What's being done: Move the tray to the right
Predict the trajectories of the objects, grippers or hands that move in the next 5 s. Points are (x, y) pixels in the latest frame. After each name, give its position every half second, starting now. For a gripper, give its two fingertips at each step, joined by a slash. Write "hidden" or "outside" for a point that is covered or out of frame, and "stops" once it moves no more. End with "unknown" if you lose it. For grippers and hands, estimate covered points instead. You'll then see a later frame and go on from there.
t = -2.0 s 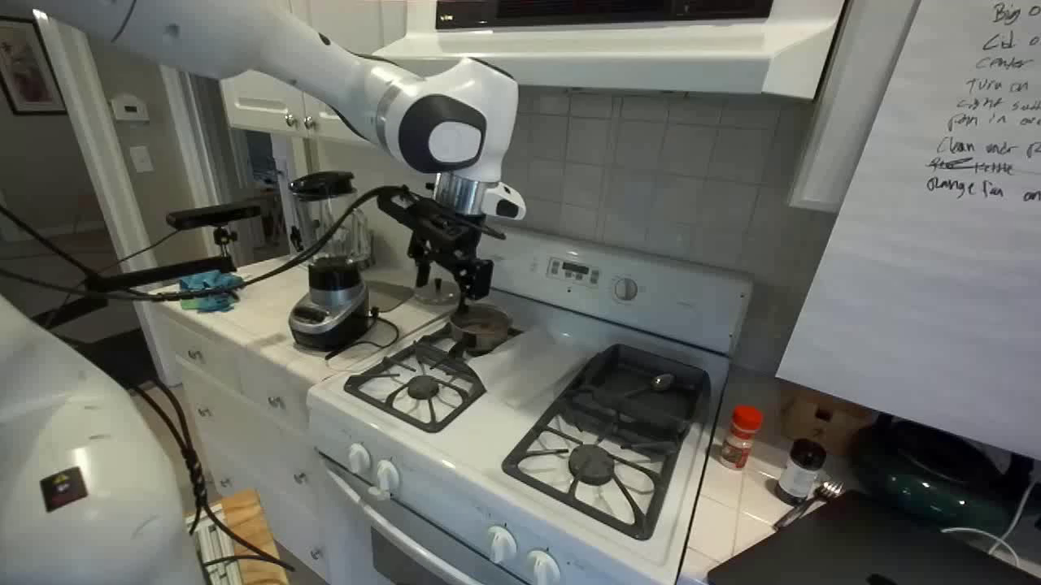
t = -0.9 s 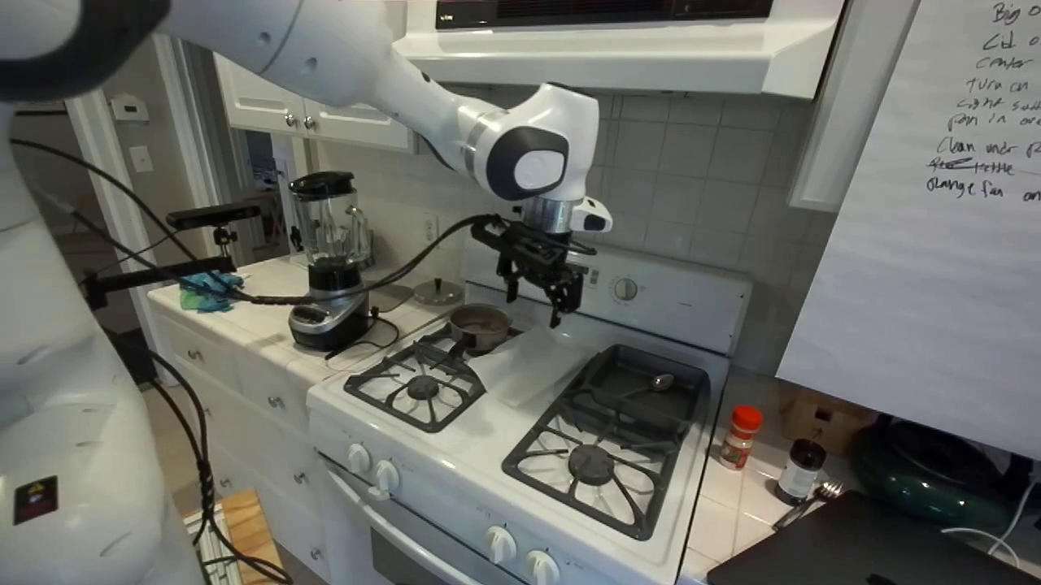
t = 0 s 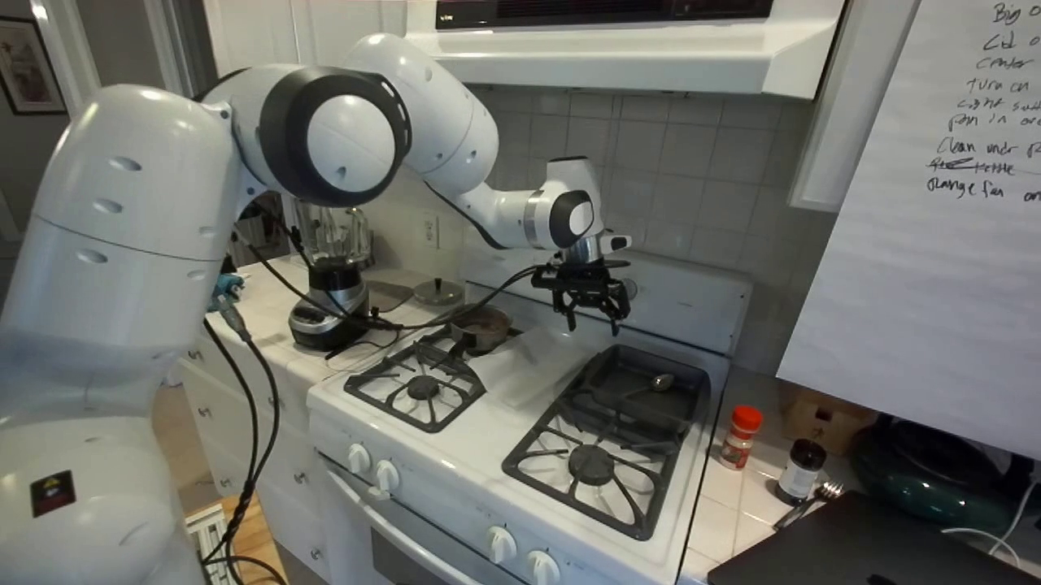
gripper: (615, 334)/(576, 330) (615, 351)/(576, 343) (614, 351)/(575, 343) (612, 355)/(576, 346) (616, 375)/(580, 367) (615, 380)/(581, 373) (616, 380)/(587, 375) (612, 381)/(588, 377) (612, 384)/(588, 380) stops

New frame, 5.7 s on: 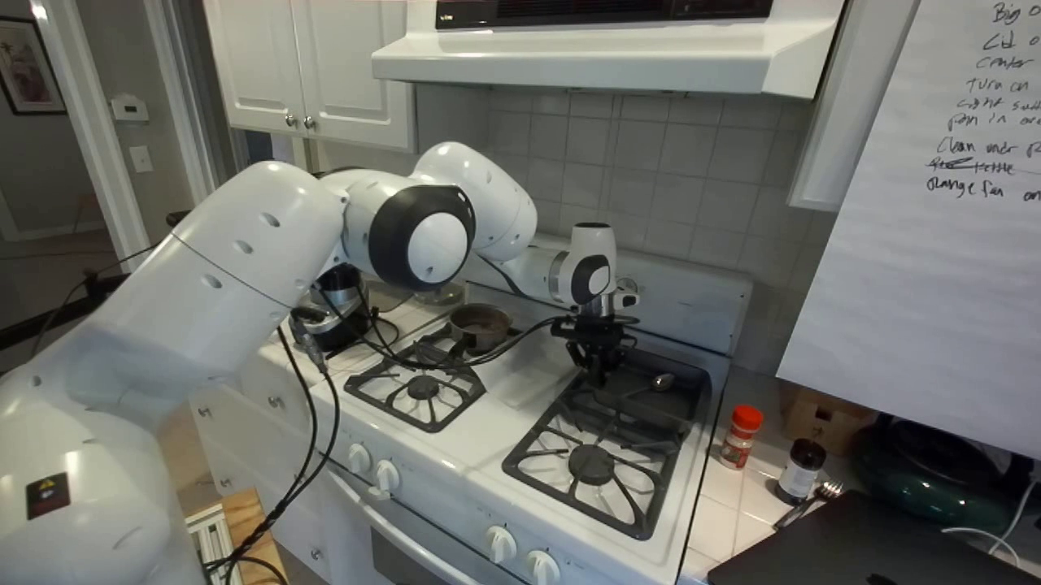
dark square baking tray: (643, 388) (640, 387) (640, 381) (640, 375) (641, 368) (638, 363) (625, 376) (611, 397) (605, 414) (606, 422) (604, 429)
metal spoon: (649, 387) (646, 385) (646, 380) (647, 373) (647, 367) (642, 363) (629, 375) (614, 395) (606, 412) (608, 420) (606, 426)
gripper: (604, 384)/(594, 383) (601, 384)/(595, 383) (599, 382)/(597, 382) (601, 375)/(598, 375) (599, 369)/(596, 368) (591, 362)/(589, 361) (577, 370)/(574, 370) (554, 390)/(552, 389) (551, 406)/(548, 406) (553, 414)/(550, 414) (549, 422)/(547, 421)

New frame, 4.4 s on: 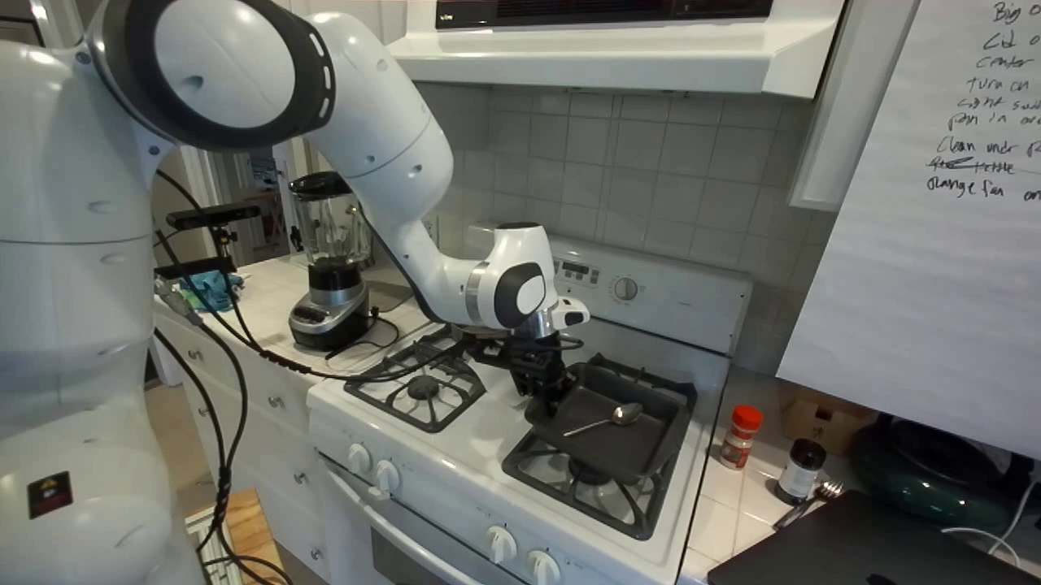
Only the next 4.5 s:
gripper: (552, 414)/(550, 413) (550, 420)/(548, 419) (549, 426)/(546, 426) (549, 433)/(546, 432) (551, 433)/(548, 433) (555, 433)/(547, 431) (571, 428)/(540, 421) (575, 391)/(536, 382) (561, 328)/(526, 321) (562, 322)/(526, 313)

